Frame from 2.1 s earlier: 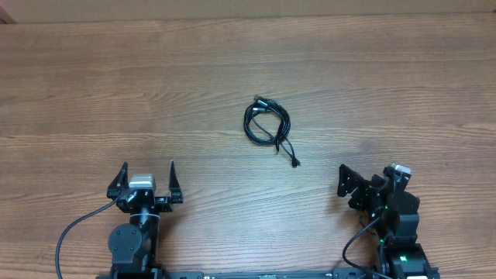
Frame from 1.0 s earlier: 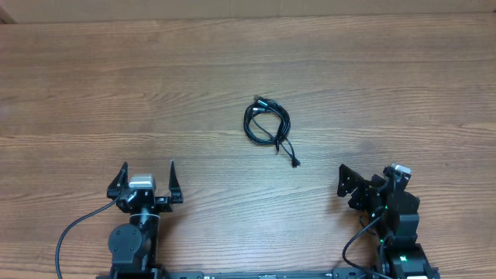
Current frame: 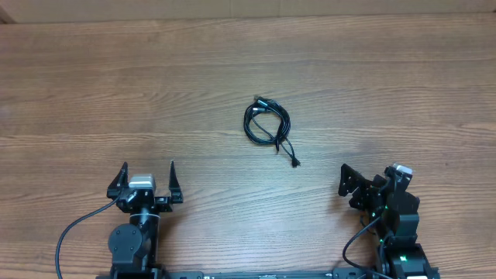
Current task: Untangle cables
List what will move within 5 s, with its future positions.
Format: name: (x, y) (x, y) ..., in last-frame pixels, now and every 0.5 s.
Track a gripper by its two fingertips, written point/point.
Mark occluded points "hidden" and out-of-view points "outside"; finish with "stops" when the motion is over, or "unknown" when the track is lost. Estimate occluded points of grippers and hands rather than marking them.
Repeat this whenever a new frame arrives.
black cable bundle: (269, 126) (269, 126) (269, 126) (269, 126) (269, 126) (269, 126) (269, 126) (269, 127) (266, 126) (263, 114) (260, 98)
robot's left gripper: (128, 164)/(171, 163) (136, 163)/(178, 166) (131, 121)/(179, 131) (203, 75)/(246, 98) (233, 99)/(270, 105) (245, 114)/(275, 109) (234, 114)/(259, 111) (240, 131)/(241, 131) (262, 106)/(262, 106) (273, 89)/(273, 89) (264, 80)/(265, 80)
robot's right gripper: (345, 167)/(374, 176) (341, 168)/(370, 176) (362, 147)/(399, 158) (368, 122)/(409, 132) (363, 134)/(403, 145) (364, 137)/(405, 149) (364, 140)/(404, 152) (364, 144)/(405, 156) (364, 143)/(404, 155) (342, 111)/(377, 120) (312, 97)/(340, 104)

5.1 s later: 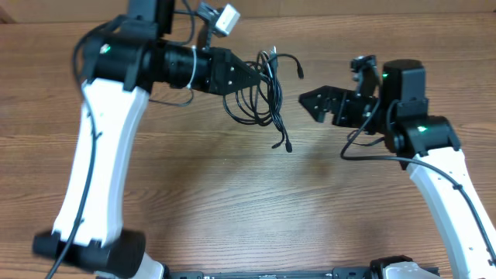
black cable bundle: (260, 95) (239, 96) (230, 88) (228, 67) (224, 61) (225, 62) (222, 64) (213, 73) (224, 85) (265, 101) (257, 107)
robot's left gripper: (259, 78)/(259, 78) (242, 76)/(242, 76) (245, 51)/(245, 51) (239, 40)/(239, 40) (243, 32)/(243, 32) (243, 33)/(243, 33) (237, 41)/(238, 41) (218, 37)/(219, 37) (190, 38)/(190, 38) (250, 60)/(250, 60) (212, 72)/(212, 72)
robot's right gripper: (300, 99)/(328, 103) (257, 111)/(284, 104) (247, 104)/(277, 96) (262, 90)/(292, 87) (249, 99)/(279, 97) (246, 81)/(275, 78) (251, 60)/(276, 60) (255, 71)/(284, 73) (275, 78)/(310, 88) (257, 64)/(295, 66) (273, 83)/(275, 83)

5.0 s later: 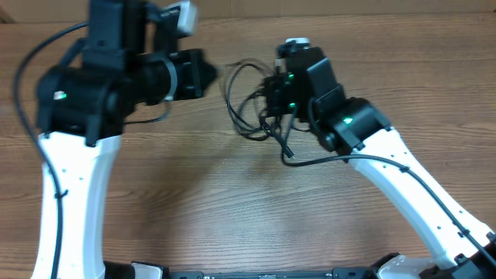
black cable bundle: (257, 107) (277, 98) (297, 89) (301, 86) (308, 72) (299, 82) (259, 88) (250, 89) (240, 90) (229, 92) (298, 106)
robot's left gripper: (212, 72)/(212, 72) (116, 87)/(116, 87) (211, 71)/(246, 66) (278, 66)/(292, 59) (271, 75)/(295, 69) (277, 83)/(299, 85) (200, 87)/(200, 87) (168, 82)/(169, 82) (113, 95)/(113, 94) (108, 89)/(109, 89) (35, 102)/(35, 102)
robot's right gripper: (273, 83)/(275, 83) (322, 69)/(324, 70) (312, 60)/(313, 60) (313, 62)/(315, 62) (323, 37)/(325, 37) (303, 52)/(305, 52) (312, 75)/(313, 75) (333, 88)/(334, 88) (396, 82)/(396, 82) (402, 86)/(402, 86) (484, 90)/(484, 90)

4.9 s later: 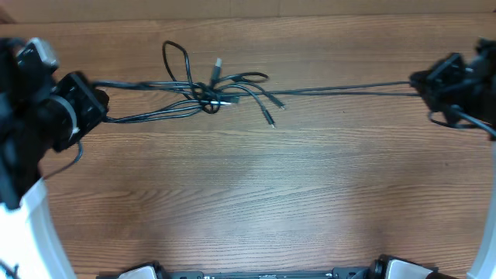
black cable bundle: (221, 93) (342, 121) (316, 131) (232, 155) (227, 188) stops
robot's left gripper: (98, 97)/(99, 97) (35, 83)/(35, 83) (161, 58)/(173, 57) (130, 70)/(183, 64) (129, 74)/(182, 68) (129, 73)/(182, 70) (129, 82)/(182, 80) (129, 84)/(182, 83) (129, 88)/(182, 86) stops
robot's right gripper: (422, 81)/(422, 81) (468, 91)/(469, 93) (316, 77)/(317, 77) (286, 82)/(330, 88) (262, 125)/(295, 135) (251, 197)/(282, 183) (235, 195)/(249, 175) (236, 201)/(246, 184) (231, 195)/(238, 183) (243, 188)/(243, 188) (242, 191)/(246, 185)

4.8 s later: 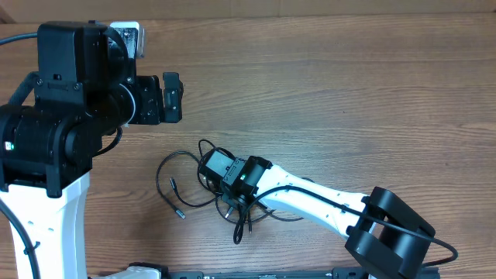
black cable bundle: (228, 189) (228, 189) (230, 190) (230, 177) (257, 159) (295, 111) (281, 87) (292, 155) (295, 173) stops
robot's left gripper: (129, 88)/(182, 88) (127, 92)/(180, 92) (126, 92)/(180, 92) (125, 91)/(179, 91) (165, 84)/(210, 88) (197, 87)/(230, 91) (200, 78)/(236, 83) (213, 77)/(247, 84) (140, 75)/(192, 74) (129, 88)/(183, 85) (126, 98)/(179, 95)
robot's right gripper: (242, 190)/(245, 187) (242, 191)/(246, 185) (249, 191)/(249, 191) (229, 165)/(229, 165) (246, 124)/(246, 124) (309, 55)/(309, 55) (304, 43)/(304, 43) (303, 69)/(360, 57) (284, 122)/(327, 123) (256, 176)/(270, 184) (266, 165)/(284, 180)

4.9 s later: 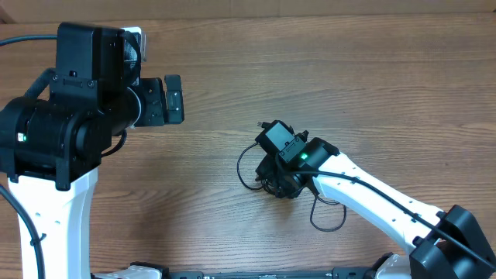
black cable bundle: (295, 173) (295, 173) (253, 132) (250, 120) (274, 118) (284, 110) (238, 91) (188, 122) (139, 153) (117, 174) (203, 153)
robot's left gripper: (126, 96)/(180, 93) (124, 101)/(178, 99) (124, 100)/(178, 99) (194, 99)/(231, 122) (229, 92)/(248, 125) (276, 112)/(276, 113) (134, 85)/(134, 85) (63, 98)/(63, 98) (50, 102)/(50, 102) (121, 58)/(121, 58) (263, 21)/(263, 21)
robot's right gripper: (265, 170)/(282, 184) (282, 177)/(282, 177) (249, 80)/(249, 80) (283, 53)/(283, 53) (312, 42)/(312, 42) (350, 53)/(350, 53) (446, 25)/(446, 25) outside outside outside (383, 52)/(383, 52)

